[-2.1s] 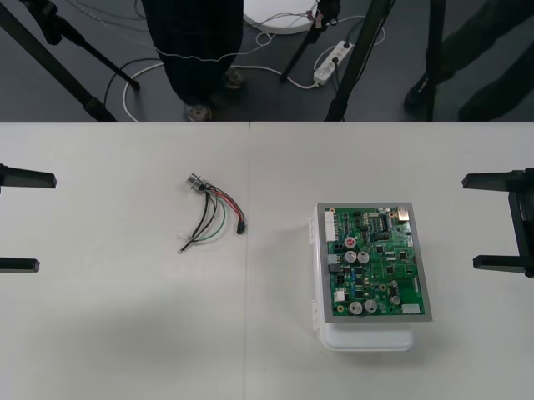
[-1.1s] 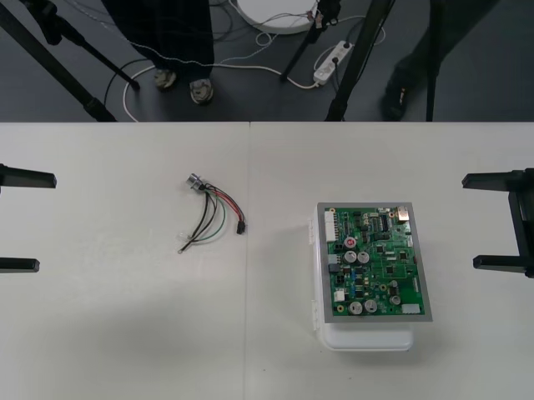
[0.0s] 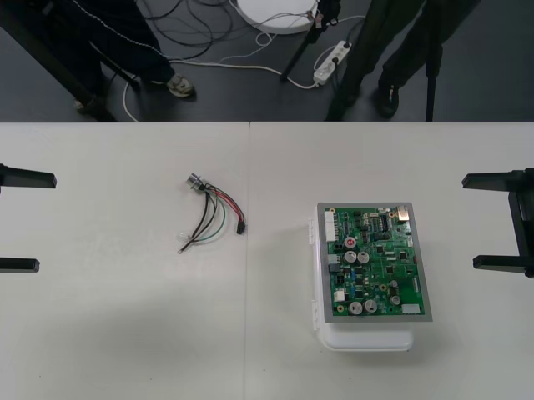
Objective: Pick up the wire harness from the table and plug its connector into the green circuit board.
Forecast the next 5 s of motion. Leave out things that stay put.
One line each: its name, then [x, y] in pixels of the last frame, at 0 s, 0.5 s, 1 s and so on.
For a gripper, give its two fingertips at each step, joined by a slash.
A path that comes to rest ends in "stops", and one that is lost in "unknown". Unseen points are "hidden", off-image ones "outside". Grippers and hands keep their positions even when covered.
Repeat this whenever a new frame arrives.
robot's left gripper: [32, 262]/[50, 188] [32, 262]/[50, 188] [32, 263]/[50, 188] [32, 263]/[50, 188] [35, 264]/[52, 190] [51, 270]/[66, 200] [89, 285]/[115, 221] [118, 276]/[142, 221] [148, 246]/[170, 200] [175, 231]/[201, 194] [170, 210]/[199, 178]
robot's right gripper: [473, 252]/[464, 182] [473, 252]/[464, 182] [460, 277]/[450, 208] [464, 273]/[455, 205] [522, 278]/[504, 209] [530, 267]/[516, 197] [495, 273]/[486, 204] [475, 290]/[464, 224] [470, 286]/[461, 219] [474, 283]/[464, 215] [474, 274]/[463, 207]

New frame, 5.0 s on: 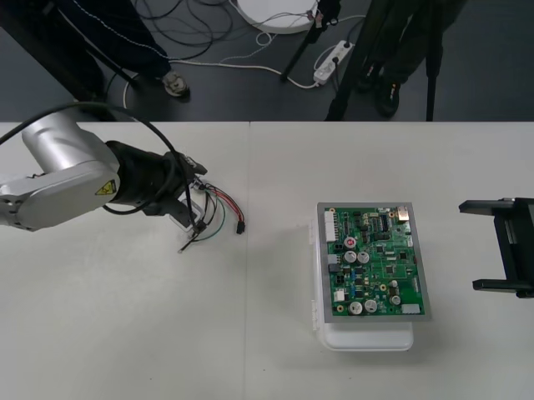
multicolored wire harness: [212, 212] [212, 212] [212, 212] [212, 212] [212, 212] [212, 212] [212, 212] [212, 213] [218, 216] [232, 220] [239, 220]
robot's left gripper: [170, 211]/[198, 178] [176, 200]/[207, 172] [185, 193]/[214, 165] [182, 196]/[213, 169] [183, 201]/[209, 170] [180, 203]/[207, 173] [179, 205]/[207, 175] [181, 204]/[204, 177] [187, 198]/[196, 188] [197, 210]/[205, 200] [201, 220]/[207, 209]
robot's right gripper: [474, 275]/[463, 207] [476, 267]/[466, 201] [477, 266]/[466, 201] [478, 265]/[465, 201] stops

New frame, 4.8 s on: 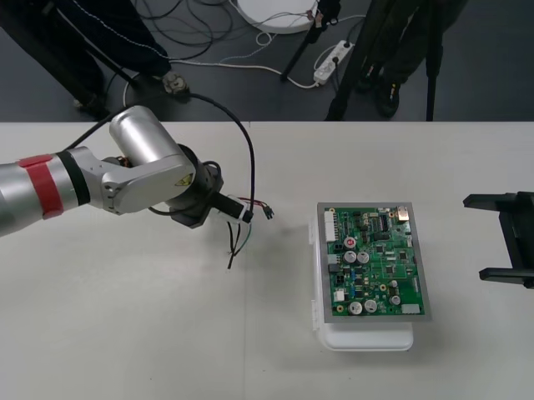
multicolored wire harness: [236, 222] [244, 218] [240, 207] [261, 186] [282, 172] [303, 163] [318, 154] [322, 152] stops
robot's left gripper: [201, 216]/[207, 205] [207, 217]/[212, 204] [206, 206]/[209, 193] [224, 196]/[224, 182] [253, 186]/[251, 172] [268, 177]/[264, 162] [282, 171]/[278, 156] [287, 168]/[283, 153] stops
robot's right gripper: [481, 265]/[467, 201] [482, 263]/[467, 200] [483, 260]/[469, 198] [484, 257]/[471, 196] [484, 257]/[470, 197] [484, 256]/[470, 196] [483, 253]/[468, 193] [483, 242]/[450, 185] [425, 166]/[409, 130] [386, 114]/[387, 95] [363, 64]/[384, 61]

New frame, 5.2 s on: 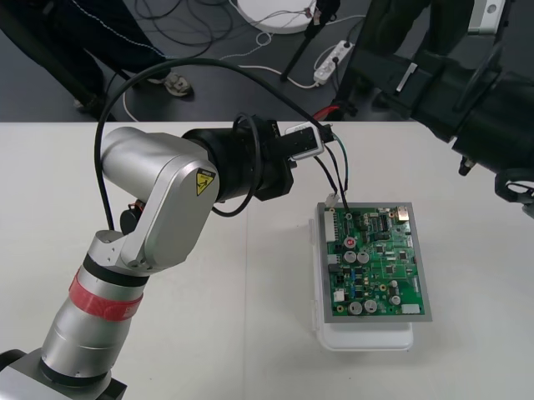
robot's right gripper: [355, 55]/[384, 58] [353, 96]/[389, 101] [355, 97]/[394, 107] [347, 97]/[386, 108] [342, 94]/[380, 107] [338, 91]/[376, 106] [337, 91]/[374, 107] [338, 91]/[374, 109] [333, 89]/[369, 107] [335, 95]/[371, 112] [338, 101]/[374, 118]

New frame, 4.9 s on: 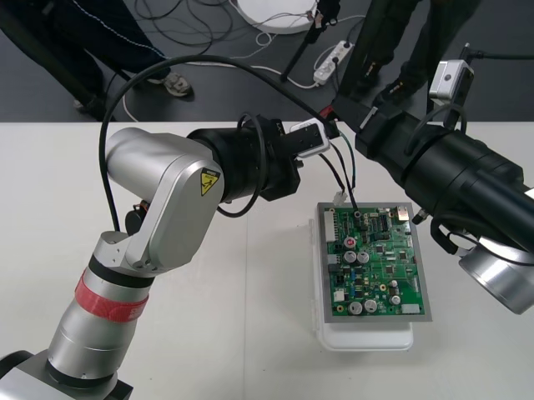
multicolored wire harness: [330, 148] [330, 148] [331, 148] [332, 149] [335, 148] [350, 142] [339, 144] [336, 134] [345, 103] [355, 84] [352, 137]
robot's left gripper: [294, 167]/[290, 152] [294, 167]/[290, 152] [294, 169]/[289, 153] [294, 169]/[289, 153] [294, 169]/[289, 153] [300, 187]/[284, 135] [298, 185]/[282, 134] [274, 189]/[259, 136] [262, 208]/[254, 151] [253, 215]/[253, 155] [248, 233]/[256, 164]
robot's right gripper: [338, 100]/[373, 117] [340, 101]/[376, 118] [340, 100]/[376, 117] [351, 106]/[366, 112] [357, 106]/[361, 108] [357, 105]/[361, 106] [355, 103]/[359, 104] [361, 89]/[364, 91] [376, 47]/[379, 49] [395, 34]/[396, 33] [387, 93]/[387, 88]

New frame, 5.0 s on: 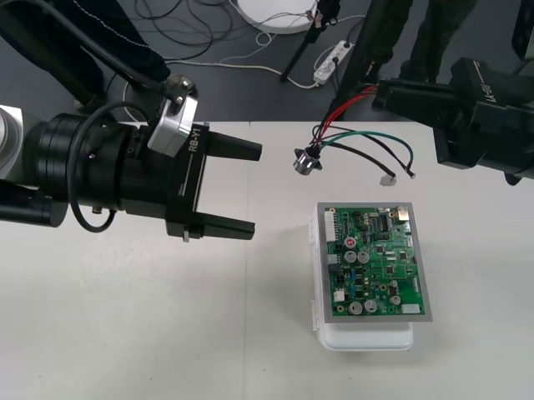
multicolored wire harness: [352, 137] [350, 142] [336, 154] [324, 165] [311, 176] [305, 180] [303, 180] [305, 179] stops
robot's left gripper: [248, 233]/[256, 164] [268, 217]/[272, 148] [287, 206]/[287, 133] [298, 175]/[294, 108] [302, 162]/[299, 99] [306, 187]/[304, 125] [306, 179]/[304, 123] [306, 176]/[304, 121] [306, 166]/[304, 129] [305, 148]/[305, 147] [305, 148]/[305, 147]
robot's right gripper: [387, 93]/[387, 88] [377, 107]/[378, 102] [354, 112]/[355, 106] [341, 129]/[341, 123] [333, 154]/[333, 148] [323, 154]/[323, 147] [327, 152]/[327, 146] [328, 151]/[328, 145] [328, 149]/[328, 143] [329, 144]/[329, 138] [329, 144]/[329, 138]

